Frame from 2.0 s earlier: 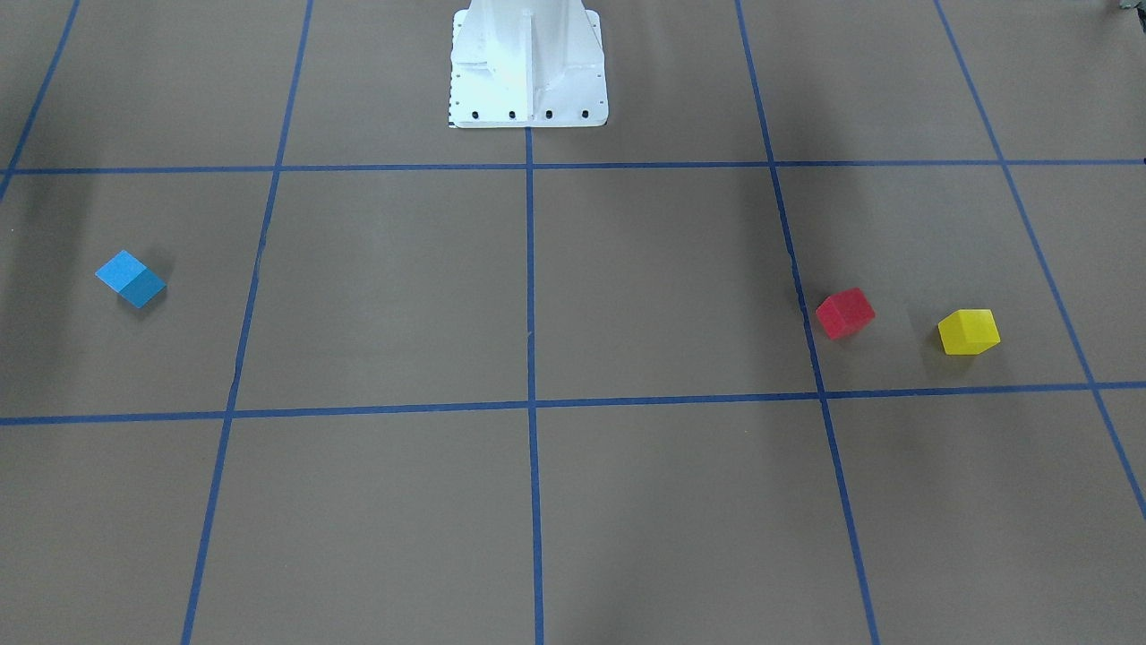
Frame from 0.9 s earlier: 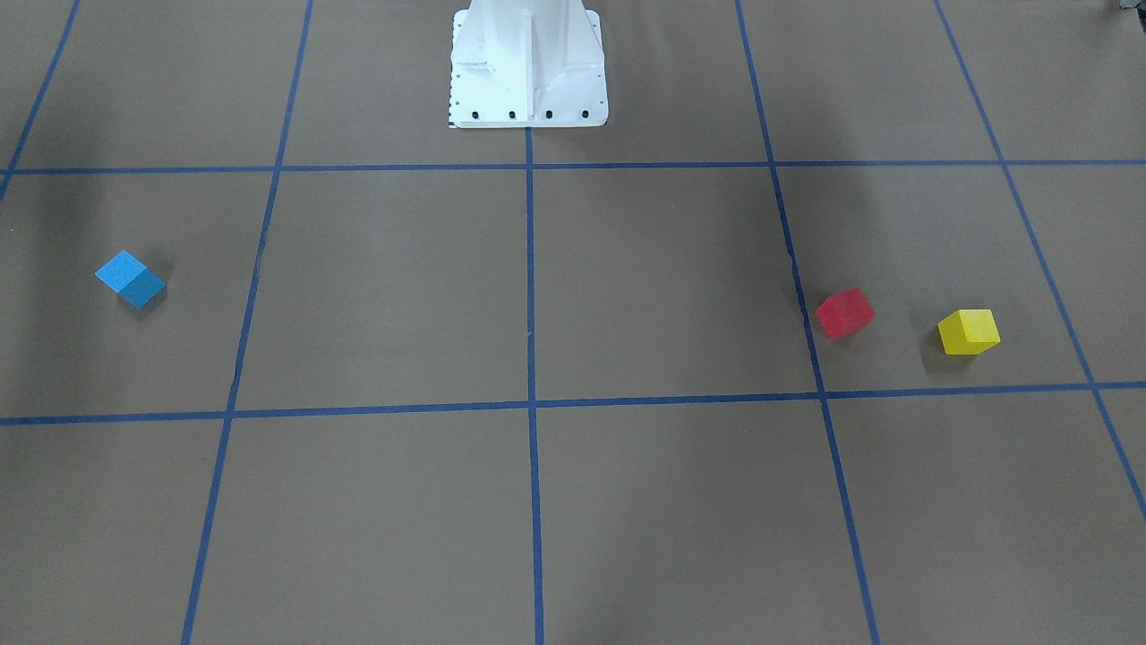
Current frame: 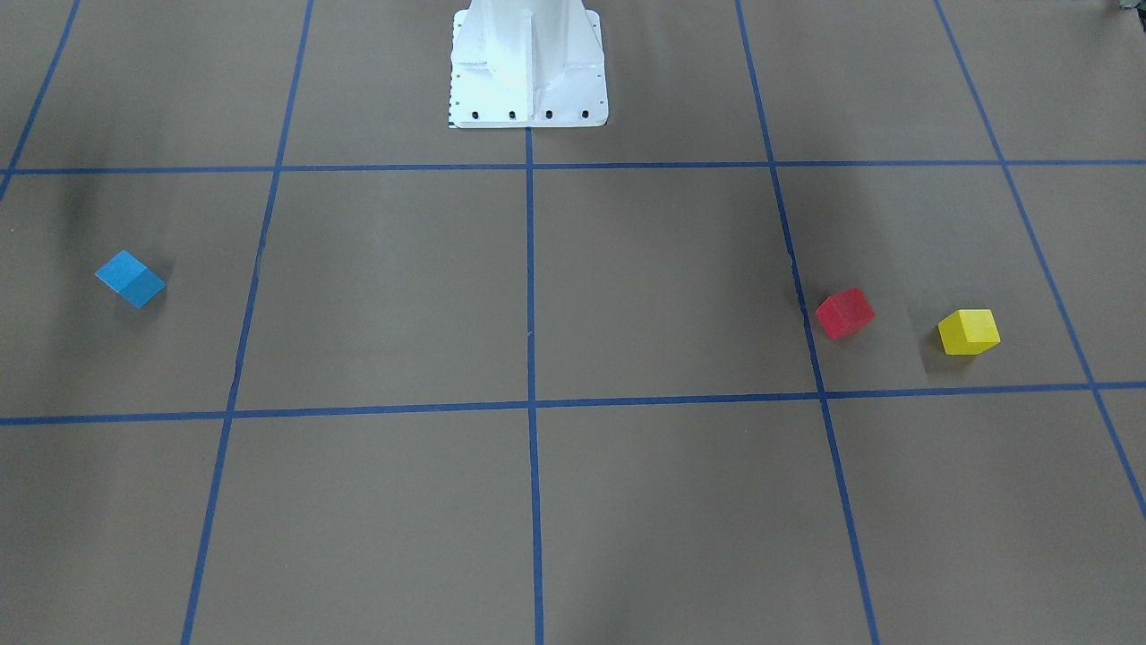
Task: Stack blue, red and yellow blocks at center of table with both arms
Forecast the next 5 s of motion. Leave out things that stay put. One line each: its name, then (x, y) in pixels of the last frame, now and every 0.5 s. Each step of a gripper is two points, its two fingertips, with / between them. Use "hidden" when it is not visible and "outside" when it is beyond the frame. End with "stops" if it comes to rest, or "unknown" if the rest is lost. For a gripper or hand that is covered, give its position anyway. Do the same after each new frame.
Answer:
blue block: (131, 278) (131, 278) (131, 278) (131, 278) (135, 277) (197, 286) (337, 312) (477, 338) (525, 340) stops
robot's right gripper: outside (93, 288)/(37, 266) (136, 291)/(85, 267) (155, 299)/(108, 273) (150, 299)/(122, 284) (211, 308)/(174, 301) (384, 345)/(344, 347) (518, 361)/(480, 364) (558, 346)/(522, 348) (548, 347)/(513, 348) (562, 342)/(498, 345)

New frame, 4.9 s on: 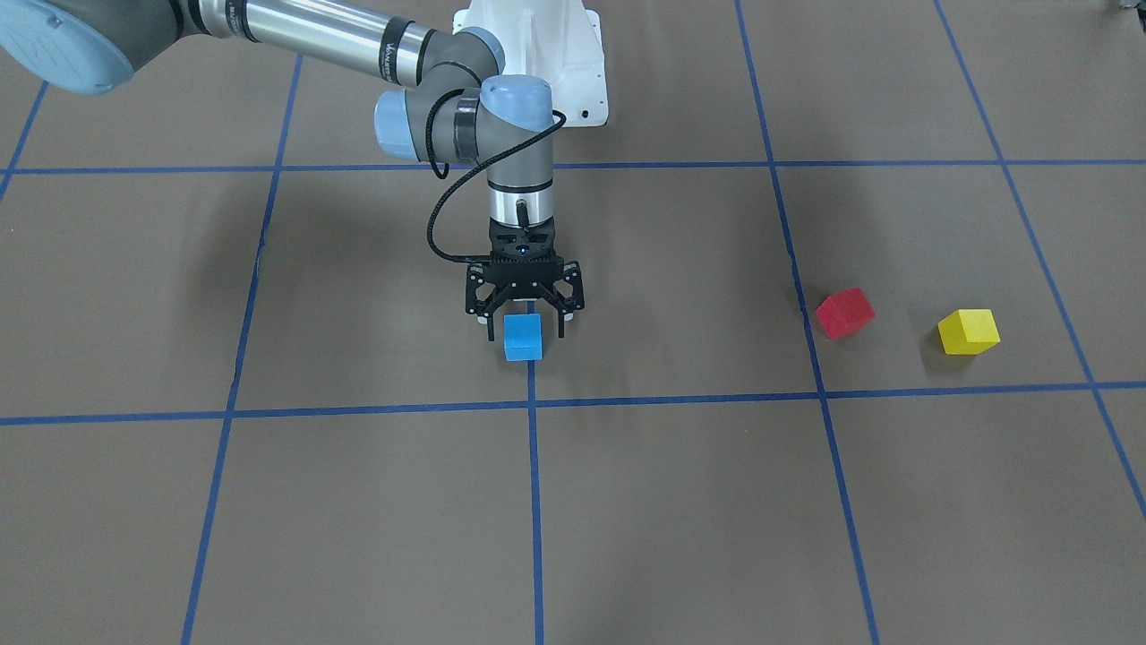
red block: (845, 314) (845, 314) (845, 314) (845, 314) (845, 314) (841, 313) (811, 309) (780, 306) (736, 305) (605, 321) (549, 320)
robot's left gripper: outside outside outside/(1122, 254) (1042, 295)/(976, 293) (909, 295)/(850, 298) (877, 305)/(820, 310) (877, 315)/(825, 321) (849, 312)/(814, 313) (755, 314)/(716, 314) (625, 338)/(584, 336) (556, 321)/(516, 317)
robot's right gripper: (560, 343)/(502, 346) (529, 358)/(455, 363) (271, 434)/(172, 452) outside outside outside outside outside outside outside outside

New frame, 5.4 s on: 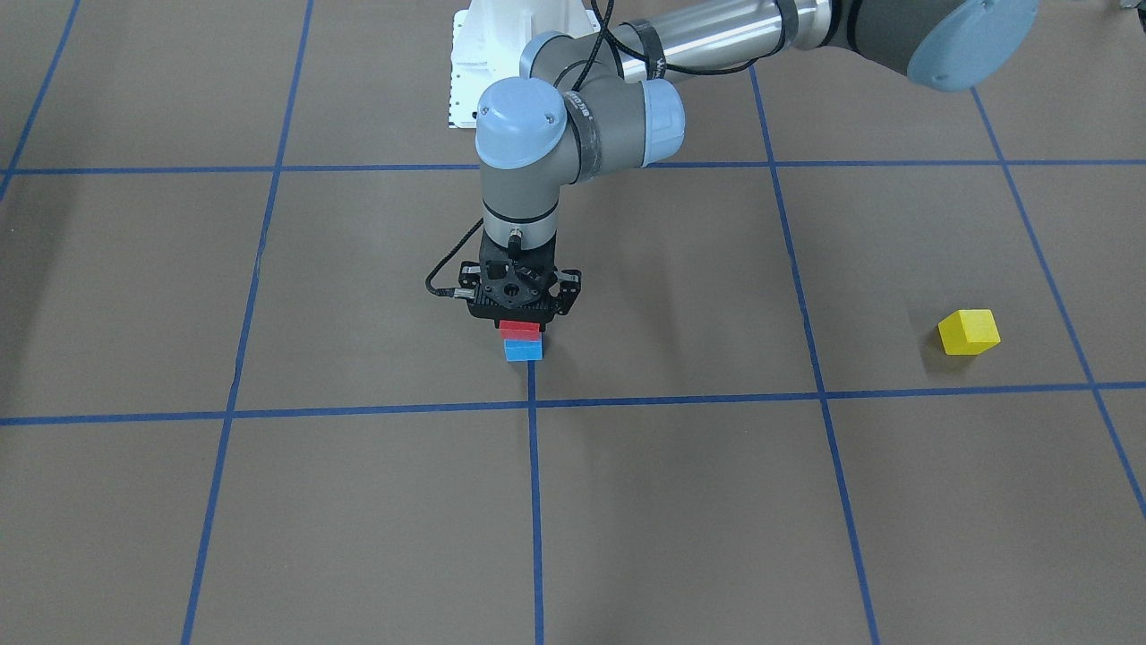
robot's left gripper: (540, 329)/(502, 325) (537, 330)/(499, 326) (542, 333)/(504, 331) (544, 333)/(506, 332) (544, 333)/(506, 332) (545, 332)/(504, 331) (554, 329)/(493, 327) (613, 332)/(540, 323) (909, 365)/(827, 340) (1119, 341)/(1038, 317) (1096, 329)/(1030, 323)

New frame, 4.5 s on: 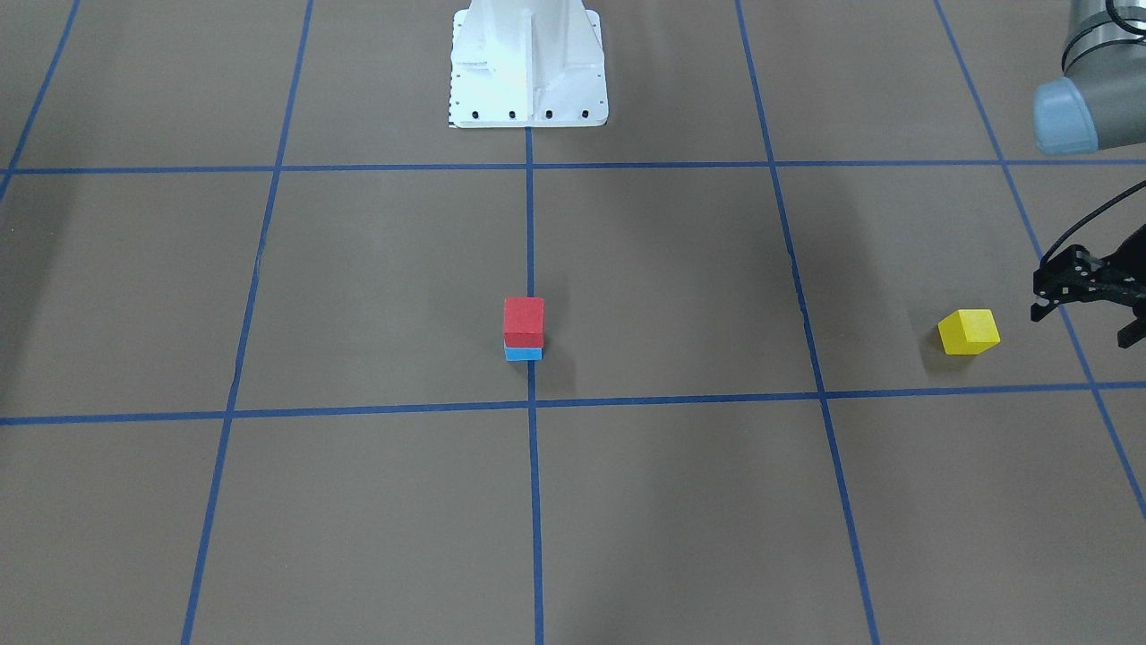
yellow block: (969, 331) (969, 331) (969, 331) (968, 332) (948, 337) (929, 342) (878, 343) (758, 333) (639, 324) (541, 301) (522, 299)
robot's left gripper: (1116, 343)/(1034, 318) (1101, 329)/(1035, 322) (1030, 333)/(968, 330) (1007, 331)/(947, 327) (1003, 333)/(948, 328) (980, 336)/(943, 331) (911, 351)/(868, 346) (778, 331)/(731, 326) (599, 315)/(554, 316) (545, 295)/(503, 297) (542, 298)/(500, 300)

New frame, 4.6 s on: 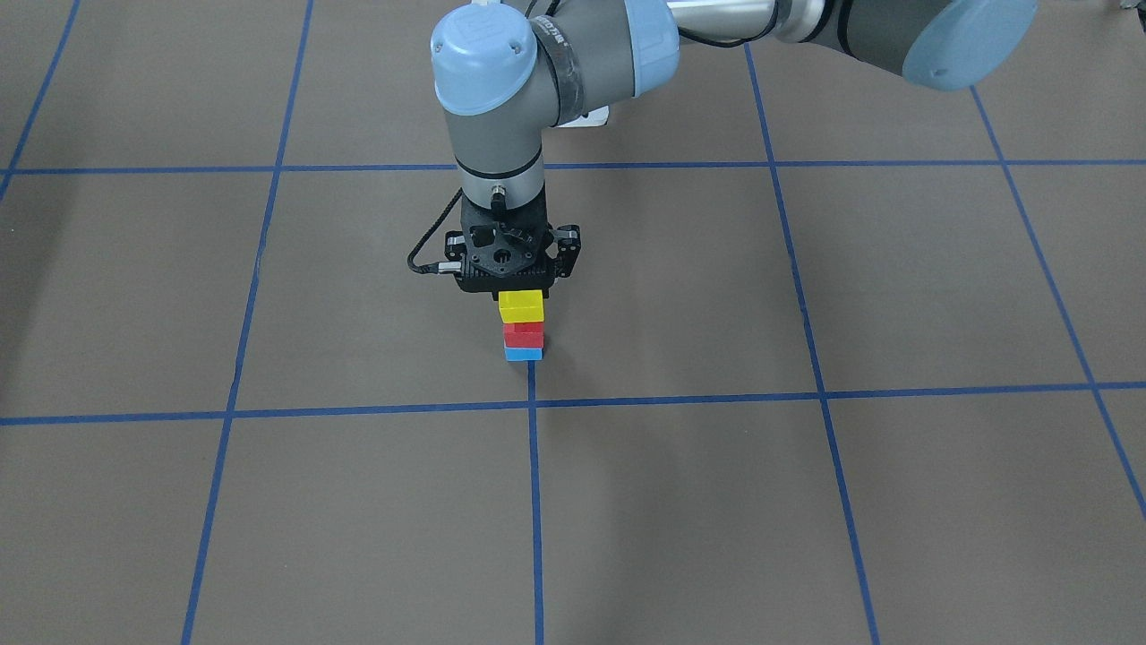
robot's left gripper: (543, 296)/(501, 297) (542, 301)/(500, 303) (543, 311)/(502, 312) (544, 310)/(503, 311) (549, 307)/(508, 307) (551, 304)/(510, 305) (546, 302)/(505, 302) (545, 301)/(505, 301) (555, 298)/(493, 298) (580, 285)/(506, 281) (889, 303)/(801, 282)

